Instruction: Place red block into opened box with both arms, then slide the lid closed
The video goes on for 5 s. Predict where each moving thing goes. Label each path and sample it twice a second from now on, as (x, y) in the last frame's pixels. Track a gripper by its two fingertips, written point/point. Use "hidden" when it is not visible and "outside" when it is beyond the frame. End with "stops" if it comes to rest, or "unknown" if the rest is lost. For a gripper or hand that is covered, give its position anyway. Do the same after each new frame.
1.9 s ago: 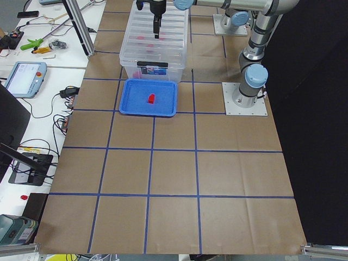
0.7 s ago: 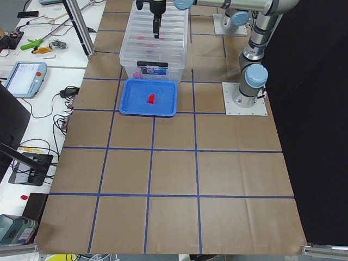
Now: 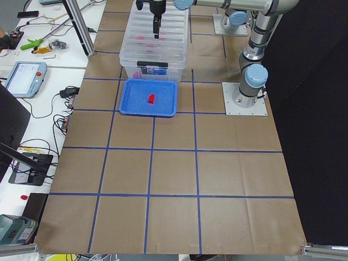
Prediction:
clear ribbed plastic lid: (156, 29) (156, 29) (156, 28) (156, 27) (156, 25) (157, 21) (157, 16) (158, 12) (159, 9) (159, 6) (159, 5)
robot's left gripper: (157, 38)/(159, 28) (157, 38)/(159, 28) (157, 38)/(159, 28) (157, 38)/(159, 28) (157, 39)/(159, 28) (157, 39)/(159, 28) (156, 39)/(162, 29) (153, 41)/(164, 33) (150, 41)/(164, 35) (149, 43)/(166, 40) (143, 58)/(160, 57)
robot's right gripper: outside outside (165, 3)/outside (168, 5)/outside (167, 3)/outside outside outside outside outside outside outside

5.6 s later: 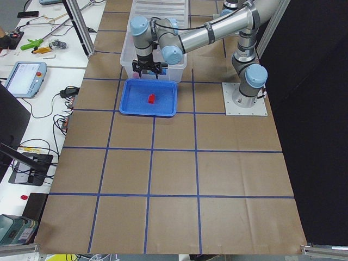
red block: (152, 98) (152, 98) (152, 98) (151, 99) (150, 97) (147, 87) (148, 76) (151, 63) (153, 51) hidden hidden
robot's left gripper: (142, 75)/(157, 76) (143, 86)/(157, 88) (144, 93)/(157, 94) (145, 99)/(158, 99) (148, 99)/(154, 100) (145, 89)/(150, 89) (145, 74)/(150, 74) (146, 54)/(152, 54) (152, 48)/(157, 48) (154, 62)/(159, 62) (157, 68)/(162, 69)

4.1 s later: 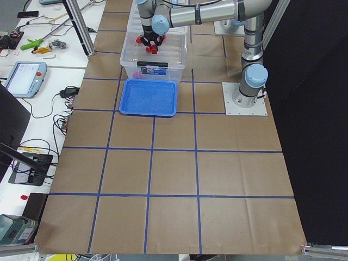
robot's left gripper: (152, 50)/(158, 50) (155, 64)/(160, 64) (157, 69)/(162, 69) (152, 63)/(164, 63) (152, 47)/(166, 46) (157, 34)/(173, 31) (159, 36)/(174, 31) (157, 36)/(170, 28) (155, 39)/(162, 28) (156, 39)/(158, 28) (156, 38)/(157, 27)

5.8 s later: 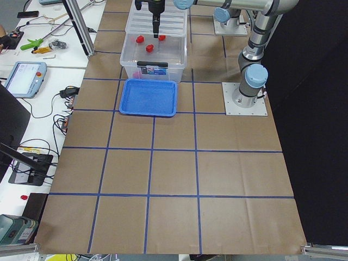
clear ribbed plastic lid: (158, 7) (158, 9) (158, 11) (158, 13) (157, 15) (157, 17) (157, 19) (157, 21) (157, 23) (156, 26) (156, 28)
robot's right gripper: outside outside outside outside outside outside outside outside outside (169, 1)/outside (168, 3)/outside

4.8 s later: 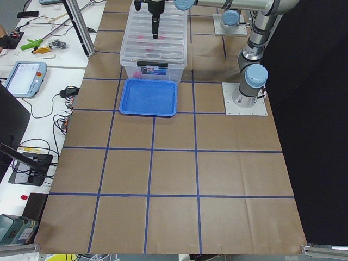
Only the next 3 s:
robot's right gripper: (168, 2)/outside (168, 3)/outside outside outside outside stops

